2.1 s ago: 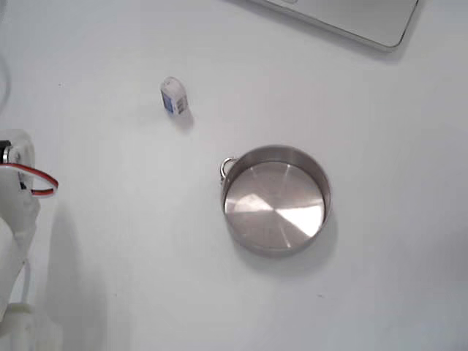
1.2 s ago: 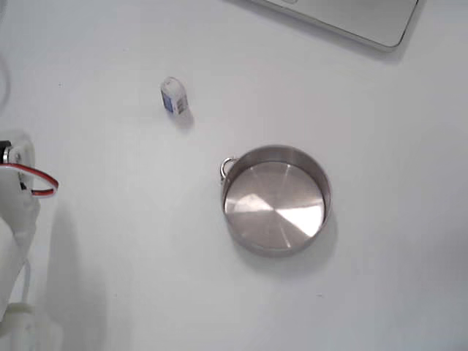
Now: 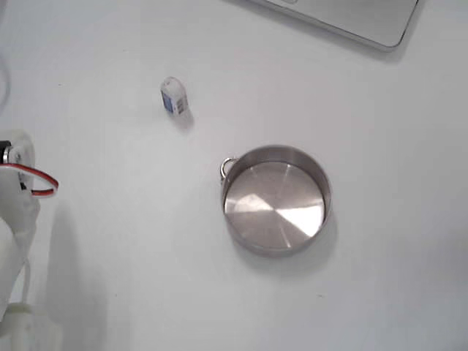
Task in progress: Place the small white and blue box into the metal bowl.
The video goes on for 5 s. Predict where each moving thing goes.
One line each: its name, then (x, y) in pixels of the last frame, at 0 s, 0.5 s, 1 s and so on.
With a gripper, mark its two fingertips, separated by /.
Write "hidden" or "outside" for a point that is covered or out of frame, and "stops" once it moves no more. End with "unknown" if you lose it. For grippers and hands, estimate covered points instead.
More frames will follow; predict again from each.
white robot gripper: outside outside outside outside outside (101, 104)/(126, 109) (117, 112)/(166, 120) (131, 116)/(198, 127) (138, 106)/(205, 117) (151, 94)/(217, 106) (162, 87)/(227, 101)

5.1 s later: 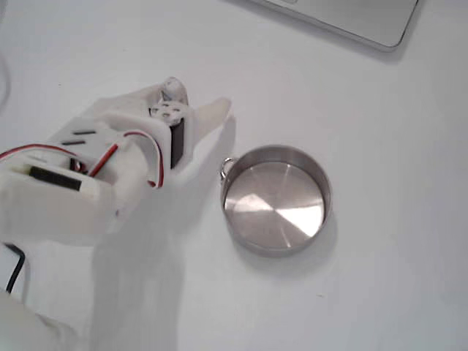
small white and blue box: (174, 96) (174, 96) (173, 97) (174, 100) (203, 103) hidden hidden (256, 217) stops
white robot gripper: (164, 86)/(229, 100) (165, 81)/(217, 92) (168, 81)/(193, 87) (175, 84)/(192, 88) (210, 80)/(226, 87) (242, 107)/(259, 116) (272, 141)/(290, 154) (202, 68)/(220, 75) outside outside outside

